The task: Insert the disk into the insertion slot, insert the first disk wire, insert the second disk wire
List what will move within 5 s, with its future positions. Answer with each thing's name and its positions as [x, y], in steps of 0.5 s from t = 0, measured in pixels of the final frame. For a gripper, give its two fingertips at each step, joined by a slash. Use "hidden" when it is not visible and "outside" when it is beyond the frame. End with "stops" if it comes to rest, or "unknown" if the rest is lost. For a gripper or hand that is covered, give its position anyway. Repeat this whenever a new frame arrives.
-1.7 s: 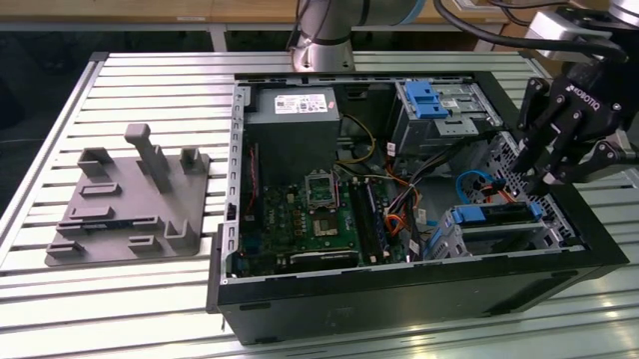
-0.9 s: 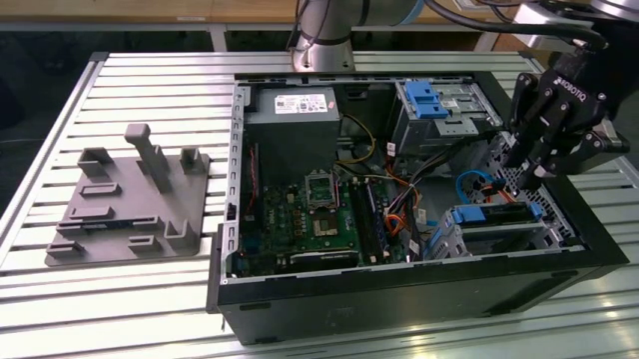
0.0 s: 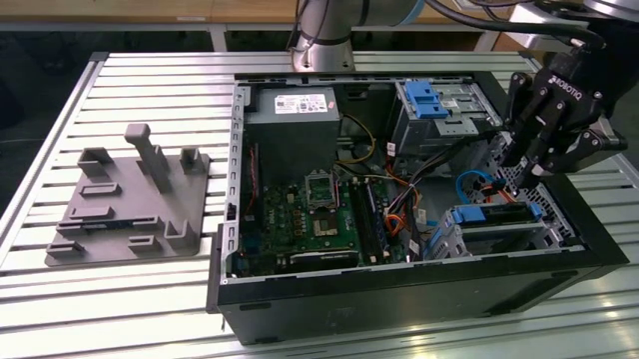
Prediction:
gripper: [505, 169]/[521, 188] [506, 170]/[523, 188] [504, 170]/[523, 189] [496, 171]/[514, 190] [495, 173]/[513, 192] [494, 175]/[513, 193] [495, 176]/[513, 194] [493, 177]/[511, 195] [494, 180]/[507, 193] stops

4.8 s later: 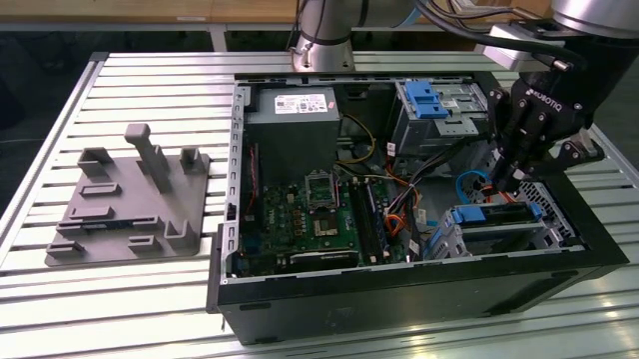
gripper: [494, 183]/[504, 193] [496, 186]/[501, 191] [496, 187]/[500, 191] [496, 187]/[500, 191] [496, 188]/[499, 191] [496, 188]/[499, 191] [500, 187]/[503, 191] [503, 187]/[506, 191] stops

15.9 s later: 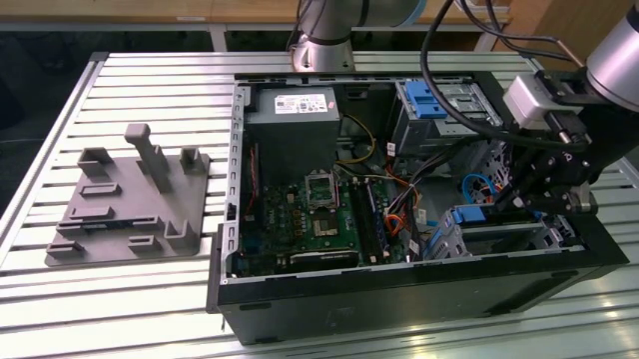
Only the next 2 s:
gripper: [501, 208]/[503, 213] [501, 209]/[503, 213] [499, 204]/[506, 218] [504, 197]/[511, 211] [514, 187]/[520, 198]

